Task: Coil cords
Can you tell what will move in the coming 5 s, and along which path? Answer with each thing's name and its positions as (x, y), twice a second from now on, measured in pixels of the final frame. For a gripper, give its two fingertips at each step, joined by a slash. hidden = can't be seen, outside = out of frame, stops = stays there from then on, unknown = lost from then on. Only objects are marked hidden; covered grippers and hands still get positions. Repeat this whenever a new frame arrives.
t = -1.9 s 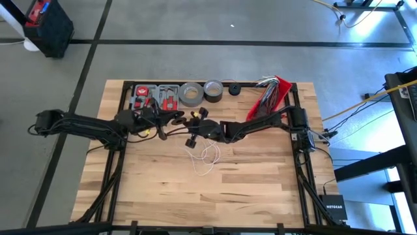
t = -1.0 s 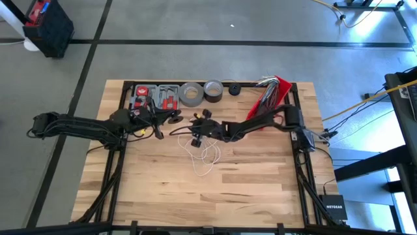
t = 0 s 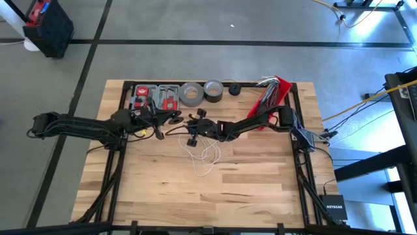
black cord spool: (175, 119) (173, 115) (173, 108) (173, 102) (174, 98) (175, 101) (174, 111) (175, 115) (176, 120) (178, 135) (178, 136)
robot's left gripper: (175, 111)/(175, 111) (171, 107)/(171, 107) (170, 102)/(170, 102) (171, 96)/(171, 96) (172, 91)/(172, 91) (175, 97)/(175, 97) (176, 106)/(176, 106) (175, 109)/(175, 109) (177, 116)/(177, 116) (180, 133)/(180, 133) (180, 132)/(180, 132)
robot's right gripper: (183, 125)/(184, 123) (181, 126)/(181, 126) (178, 126)/(178, 125) (175, 131)/(175, 131) (174, 139)/(174, 139) (179, 138)/(179, 137) (192, 122)/(195, 117) (190, 120)/(193, 115) (194, 125)/(196, 119) (185, 135)/(186, 128) (183, 135)/(184, 128)

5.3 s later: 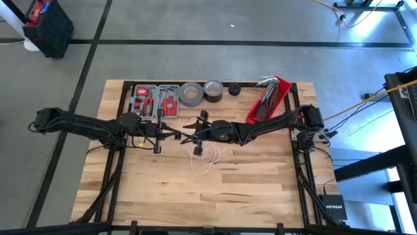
black cord spool: (178, 136) (179, 136) (182, 129) (185, 117) (185, 116) (184, 118) (184, 119) (183, 120) (183, 121) (185, 119) (188, 117)
robot's left gripper: (180, 132)/(180, 132) (180, 132)/(180, 132) (174, 117)/(175, 123) (182, 122)/(183, 129) (192, 126)/(193, 131) (190, 130)/(190, 136) (190, 125)/(191, 131) (191, 125)/(192, 130) (189, 124)/(189, 125) (172, 112)/(172, 113) (164, 112)/(164, 112)
robot's right gripper: (182, 134)/(183, 127) (182, 133)/(182, 132) (187, 127)/(187, 127) (190, 111)/(191, 111) (190, 114)/(190, 114) (190, 115)/(190, 114) (190, 115)/(190, 115) (188, 117)/(189, 117) (189, 119)/(189, 119) (189, 126)/(189, 126) (197, 116)/(197, 116)

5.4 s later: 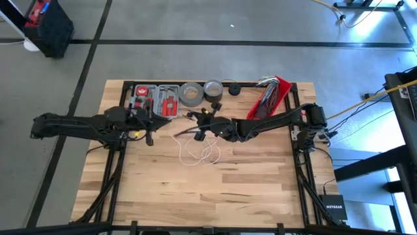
black cord spool: (190, 116) (185, 116) (184, 119) (187, 122) (190, 125) (192, 127) (191, 125) stops
robot's left gripper: (172, 121)/(172, 121) (188, 127)/(188, 127) (190, 125)/(190, 126) (188, 122)/(188, 122) (187, 123)/(187, 123) (186, 122)/(186, 123) (172, 113)/(172, 113) (171, 117)/(171, 117) (186, 125)/(186, 125) (193, 126)/(193, 126) (188, 124)/(188, 124)
robot's right gripper: (194, 112)/(194, 112) (190, 113)/(190, 113) (188, 115)/(188, 114) (194, 118)/(194, 118) (197, 123)/(197, 123) (200, 126)/(200, 126) (194, 122)/(194, 122) (195, 116)/(195, 116) (193, 116)/(193, 116) (189, 116)/(189, 116) (191, 119)/(191, 119)

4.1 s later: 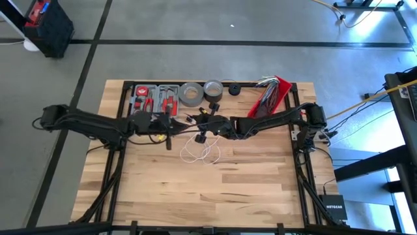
black cord spool: (189, 120) (189, 122) (189, 123) (189, 124) (187, 123) (182, 120) (179, 119) (178, 118) (181, 118) (186, 119) (186, 117)
robot's right gripper: (193, 116)/(193, 116) (190, 117)/(190, 117) (188, 121)/(189, 121) (187, 123)/(187, 122) (187, 119)/(187, 118) (187, 116)/(187, 116) (184, 115)/(184, 114) (183, 115)/(183, 115) (184, 115)/(184, 115) (191, 115)/(191, 115) (189, 112)/(190, 112)

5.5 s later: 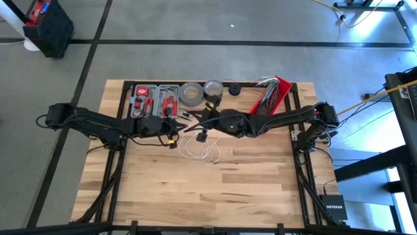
robot's left gripper: (187, 127)/(187, 127) (188, 126)/(188, 126) (187, 125)/(188, 127) (187, 127)/(188, 132) (189, 130)/(189, 134) (189, 131)/(189, 131) (182, 125)/(182, 126) (170, 120)/(170, 120) (166, 116)/(166, 116) (168, 120)/(168, 121) (179, 123)/(179, 123)

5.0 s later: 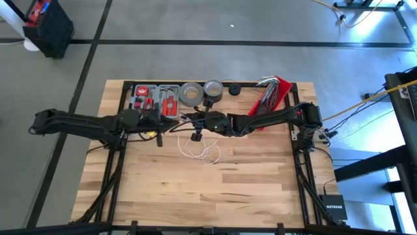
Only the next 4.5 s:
black cord spool: (185, 118) (182, 117) (179, 116) (178, 115) (180, 116) (180, 117) (180, 118) (180, 118) (179, 119) (176, 120)
robot's left gripper: (179, 123)/(179, 123) (188, 127)/(188, 128) (190, 129)/(190, 130) (189, 131)/(189, 132) (191, 131)/(191, 137) (199, 134)/(199, 141) (208, 138)/(207, 145) (207, 141)/(207, 141) (199, 138)/(199, 139) (176, 124)/(176, 124)
robot's right gripper: (187, 114)/(187, 114) (185, 112)/(185, 112) (183, 113)/(183, 112) (185, 111)/(185, 110) (185, 111)/(186, 111) (185, 112)/(185, 112) (185, 112)/(185, 112) (185, 112)/(185, 112) (185, 115)/(185, 115) (177, 116)/(177, 116)

